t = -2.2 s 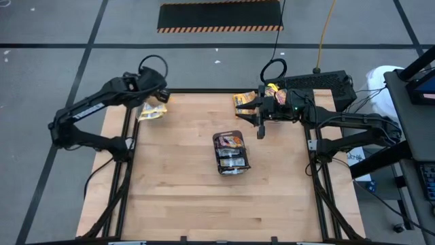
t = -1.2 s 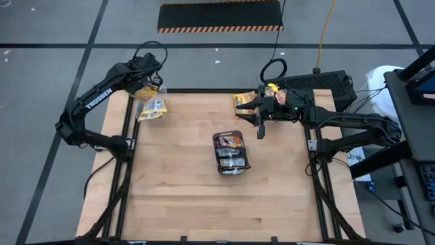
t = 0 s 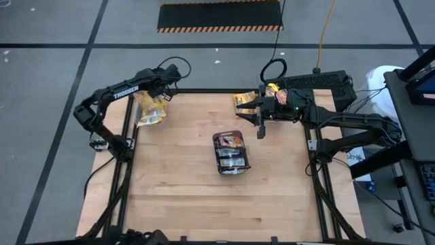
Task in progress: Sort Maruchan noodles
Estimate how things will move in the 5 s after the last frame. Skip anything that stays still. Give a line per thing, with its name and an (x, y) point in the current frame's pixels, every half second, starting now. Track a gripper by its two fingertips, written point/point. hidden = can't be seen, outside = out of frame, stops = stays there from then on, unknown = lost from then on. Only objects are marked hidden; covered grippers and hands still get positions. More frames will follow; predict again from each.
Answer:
yellow noodle packet: (148, 102) (154, 86) (144, 91) (141, 95) (142, 96) (145, 100) (143, 101) (139, 102) (137, 107) (136, 111) (134, 114)
robot's left gripper: (153, 87)/(153, 87) (149, 75)/(149, 75) (141, 77)/(141, 77) (139, 81)/(139, 81) (141, 84)/(141, 84) (148, 87)/(148, 87) (144, 88)/(144, 88) (139, 90)/(139, 90) (134, 93)/(134, 93) (131, 95)/(131, 95) (129, 100)/(129, 100)
robot's right gripper: (236, 113)/(236, 107) (236, 112)/(236, 106) (236, 112)/(236, 106) (236, 112)/(236, 106) (236, 113)/(236, 106) (236, 115)/(236, 109) (225, 115)/(225, 110) (202, 116)/(202, 111) (191, 112)/(191, 106) (182, 112)/(182, 106) (173, 112)/(172, 106)

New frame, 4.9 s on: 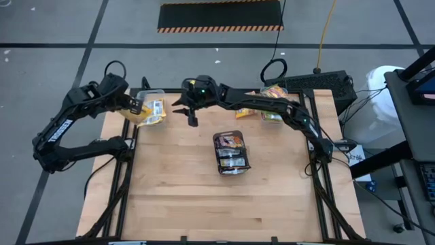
yellow noodle packet: (135, 113) (134, 116) (135, 118) (133, 120) (133, 120) (132, 121) (132, 121) (132, 121) (129, 124) (129, 125) (133, 122)
robot's left gripper: (130, 99)/(130, 99) (128, 103)/(128, 103) (129, 103)/(129, 103) (128, 107)/(128, 107) (128, 108)/(128, 108) (128, 108)/(128, 108) (128, 108)/(128, 108) (128, 108)/(128, 108) (126, 111)/(126, 111) stops
robot's right gripper: (172, 110)/(172, 105) (173, 119)/(172, 113) (162, 113)/(162, 108) (159, 107)/(159, 102) (160, 110)/(160, 105) (159, 107)/(159, 102) (158, 105)/(158, 101) (158, 101)/(158, 96) (160, 81)/(162, 78) (157, 90)/(159, 87) (163, 105)/(164, 101)

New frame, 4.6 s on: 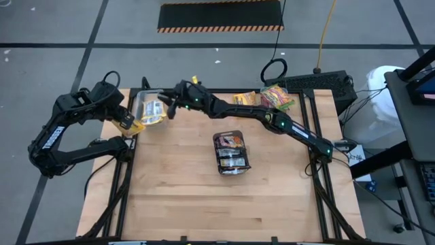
yellow noodle packet: (129, 125) (134, 122) (139, 119) (142, 113) (143, 105) (140, 103) (139, 102) (138, 100) (138, 99) stops
robot's left gripper: (125, 112)/(125, 112) (127, 113)/(127, 113) (134, 106)/(135, 106) (143, 97)/(143, 97) (138, 90)/(138, 90) (135, 88)/(135, 89) (135, 88)/(136, 88) (134, 86)/(134, 86) (132, 85)/(133, 85) (139, 87)/(139, 87) (138, 83)/(138, 83)
robot's right gripper: (158, 94)/(159, 91) (165, 105)/(166, 101) (167, 107)/(167, 103) (168, 112)/(168, 110) (165, 108)/(165, 107) (164, 107)/(164, 107) (162, 104)/(162, 104) (165, 97)/(165, 97) (180, 95)/(180, 95) (191, 96)/(191, 96) (197, 101)/(197, 101)

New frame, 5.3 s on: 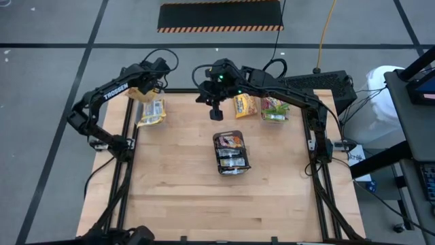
yellow noodle packet: (142, 94) (144, 96) (145, 110) (143, 107) (135, 108) (139, 114) (143, 116) (142, 121) (145, 124) (151, 122) (153, 122)
clear plastic container: (150, 109) (150, 109) (150, 127) stops
yellow noodle packet with white label: (152, 112) (152, 112) (152, 130) stops
robot's left gripper: (138, 80)/(139, 80) (143, 85)/(143, 85) (146, 97)/(146, 97) (142, 93)/(142, 93) (133, 94)/(134, 94) (139, 102)/(139, 102) (144, 102)/(144, 102) (146, 116)/(146, 116) (150, 118)/(150, 118) stops
robot's right gripper: (197, 101)/(197, 101) (197, 101)/(197, 101) (197, 101)/(197, 101) (197, 101)/(197, 101) (196, 100)/(196, 100) (194, 99)/(194, 99) (193, 95)/(193, 95) (195, 91)/(195, 91) stops

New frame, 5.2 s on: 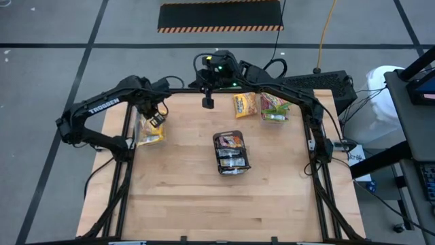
robot's left gripper: (148, 112)/(149, 115) (138, 109)/(141, 111) (133, 112)/(135, 113) (132, 113)/(134, 114) (132, 113)/(134, 114) (132, 113)/(134, 115) (131, 114)/(133, 115) (132, 115)/(134, 117) (133, 117)/(135, 118) (135, 131)/(137, 133) (137, 135)/(139, 137)
robot's right gripper: (190, 86)/(190, 86) (180, 88)/(180, 88) (170, 103)/(170, 103) (164, 104)/(164, 104) (167, 107)/(167, 107) (164, 103)/(164, 103) (167, 107)/(168, 104) (171, 114)/(172, 111) (171, 110)/(172, 107) (170, 106)/(171, 103) (169, 101)/(170, 98)

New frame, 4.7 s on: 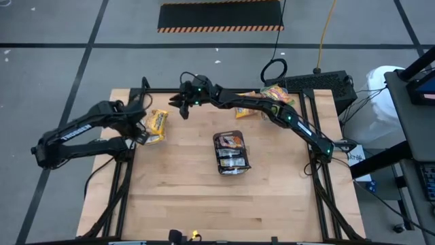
yellow noodle packet: (156, 122) (156, 122) (161, 119) (166, 116) (171, 114) stops
clear plastic container: (150, 127) (152, 127) (156, 124) (161, 121) (167, 119) stops
yellow noodle packet with white label: (152, 131) (152, 131) (157, 128) (162, 124) (168, 123) stops
robot's left gripper: (135, 136)/(138, 138) (139, 138)/(141, 139) (150, 136)/(153, 137) (160, 130)/(162, 131) (167, 129)/(170, 130) (167, 113)/(169, 115) (163, 115)/(165, 116) (164, 119)/(166, 120) (165, 121)/(167, 122) stops
robot's right gripper: (169, 103)/(170, 99) (169, 102)/(170, 98) (171, 103)/(172, 100) (173, 99)/(174, 95) (177, 96)/(177, 92) (181, 95)/(182, 91) (183, 102)/(183, 98) (183, 104)/(184, 100) (184, 107)/(185, 103) (184, 104)/(185, 100) (185, 107)/(185, 104)

